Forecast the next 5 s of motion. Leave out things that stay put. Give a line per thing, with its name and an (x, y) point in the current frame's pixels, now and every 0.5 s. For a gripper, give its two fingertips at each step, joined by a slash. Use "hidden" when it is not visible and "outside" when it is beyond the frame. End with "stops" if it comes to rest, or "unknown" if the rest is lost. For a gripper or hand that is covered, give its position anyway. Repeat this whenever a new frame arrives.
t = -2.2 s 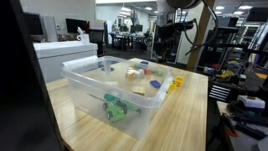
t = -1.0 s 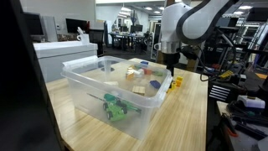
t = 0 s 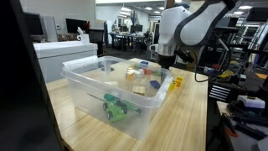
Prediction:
clear plastic bin: (116, 96) (115, 97) (113, 98) stops
yellow and brown block stack: (162, 89) (151, 73) (140, 58) (129, 64) (121, 93) stops
blue block: (155, 84) (154, 84) (153, 84) (152, 84) (152, 84) (152, 84) (152, 84) (152, 84) (152, 84) (152, 84) (145, 72)
green toy vehicle: (116, 107) (114, 108) (113, 110) stops
gripper: (163, 82)/(164, 88) (157, 73)/(156, 77) (140, 57)/(138, 59) (135, 42)/(132, 42) (149, 45)/(147, 48) (166, 66)/(165, 73) (163, 77)/(163, 85) (158, 80)/(158, 88) (156, 79)/(155, 87) (154, 81)/(154, 87) (149, 73)/(147, 78)

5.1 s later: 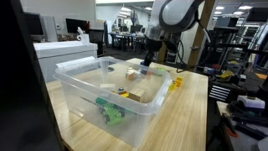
blue block: (144, 70) (127, 40) (130, 92) (131, 102) stops
long yellow block: (171, 86) (171, 86) (171, 86) (171, 86) (171, 86) (171, 86) (171, 86) (167, 86) (162, 84) (157, 80) (155, 80)
gripper: (146, 69)/(144, 74) (132, 41)/(129, 42) (139, 41)/(137, 43) (167, 48)/(166, 54) (179, 64)/(180, 71) (174, 75)/(178, 84) (169, 81)/(175, 90) (164, 79)/(169, 89) (162, 81)/(165, 86) (153, 75)/(154, 76) (157, 70)/(160, 76)

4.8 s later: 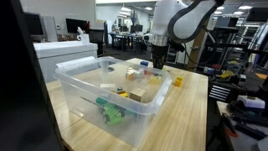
long yellow block: (155, 80) (155, 80) (154, 80) (153, 80) (153, 72) (144, 50) (132, 37) (124, 72) (124, 94) stops
gripper: (154, 71)/(156, 75) (158, 71)/(164, 79) (156, 75)/(164, 83) (154, 78)/(162, 84) (159, 73)/(162, 76) (151, 48)/(152, 50) (140, 38)/(142, 40) (137, 38)/(142, 40) (153, 38)/(158, 42) (181, 53)/(182, 59) (196, 73)/(192, 80)

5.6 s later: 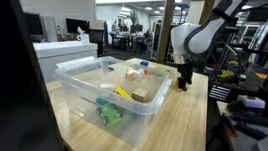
yellow-orange stepped block: (179, 81) (178, 82) (174, 80) (165, 69) (146, 37) (142, 66) (139, 118) stops
gripper: (190, 84)/(185, 92) (180, 82)/(175, 90) (175, 82)/(172, 86) (165, 76)/(162, 79) (139, 40)/(135, 40) (142, 31)/(137, 29) (161, 39)/(155, 43) (173, 51)/(171, 60) (172, 61)/(172, 70) (164, 67)/(165, 76) (158, 67)/(158, 76)

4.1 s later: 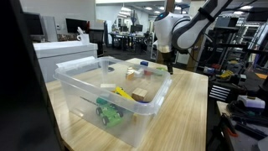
lime green block: (159, 72) (159, 72) (155, 67) (144, 55) (133, 42) (129, 62) (130, 102) (131, 124) stops
gripper: (170, 64)/(171, 73) (161, 66)/(162, 75) (158, 69)/(158, 77) (158, 71)/(158, 76) (136, 49)/(132, 51) (117, 29)/(112, 28) (132, 31)/(128, 29) (157, 44)/(155, 50) (161, 57)/(163, 65) (153, 63)/(157, 72) (146, 65)/(148, 74)

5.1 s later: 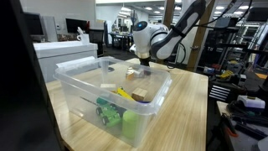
orange block: (147, 72) (147, 72) (139, 68) (146, 73) (147, 73) (147, 73) (148, 73) (148, 73) (149, 73) (140, 60) (131, 45)
gripper: (146, 65)/(148, 74) (146, 68)/(147, 74) (135, 53)/(132, 58) (113, 22)/(106, 23) (146, 47)/(140, 52) (155, 65)/(150, 72) (151, 68)/(147, 76) (151, 69)/(146, 76) (151, 71)/(148, 76) (149, 61)/(145, 65) (130, 38)/(125, 40)

